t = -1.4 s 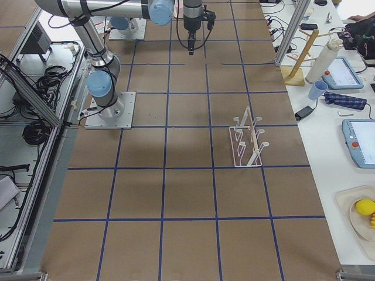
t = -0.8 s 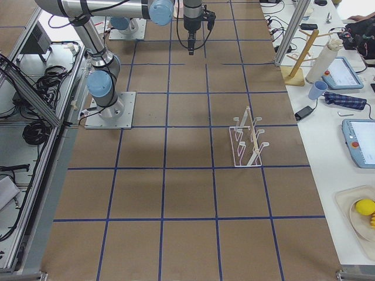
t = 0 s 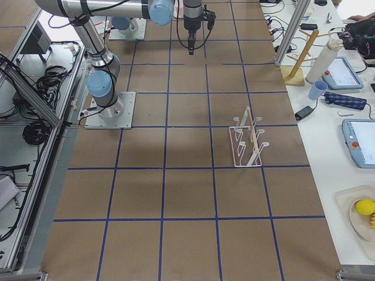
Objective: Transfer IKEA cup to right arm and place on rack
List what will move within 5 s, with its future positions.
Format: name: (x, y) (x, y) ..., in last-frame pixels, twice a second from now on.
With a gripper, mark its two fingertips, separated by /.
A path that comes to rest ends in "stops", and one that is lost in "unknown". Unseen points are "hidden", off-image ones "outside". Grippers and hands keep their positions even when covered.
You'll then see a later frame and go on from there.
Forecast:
robot's right gripper: (193, 42)/(191, 55) (193, 41)/(191, 53) (192, 39)/(190, 52) (193, 17)/(191, 34) outside/(190, 14) outside/(190, 0) outside outside stops

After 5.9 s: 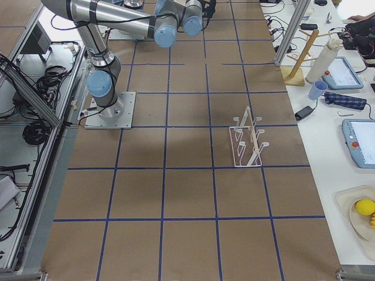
robot's right gripper: outside outside outside/(197, 2) outside outside outside outside outside outside outside outside

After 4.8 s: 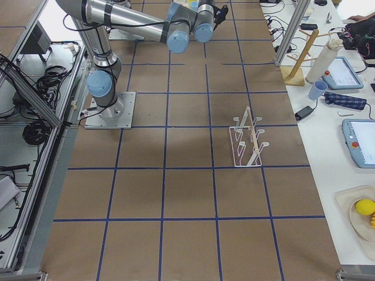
light blue cup: hidden (214, 3) (210, 28) (211, 61) (217, 88) (228, 106) (232, 111) (236, 115) (237, 118) (236, 120) (235, 122)
robot's right gripper: outside outside/(212, 3) (212, 24)/(208, 36) (208, 60)/(205, 71) (217, 81)/(215, 91) (229, 98)/(226, 108) (233, 104)/(231, 114) (236, 108)/(233, 118) (237, 110)/(235, 120) (236, 113)/(234, 123) (236, 115)/(233, 125)

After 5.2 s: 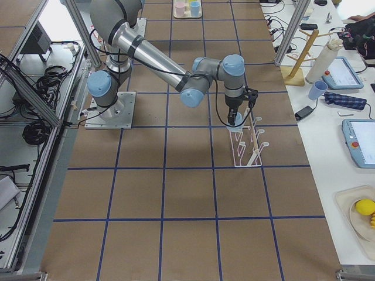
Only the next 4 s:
robot's right gripper: (235, 115)/(233, 125) (237, 116)/(234, 126) (238, 114)/(234, 128) (231, 100)/(227, 114) (218, 71)/(215, 84) (203, 46)/(200, 58) (189, 37)/(187, 48) (186, 39)/(185, 51) (186, 42)/(185, 53)

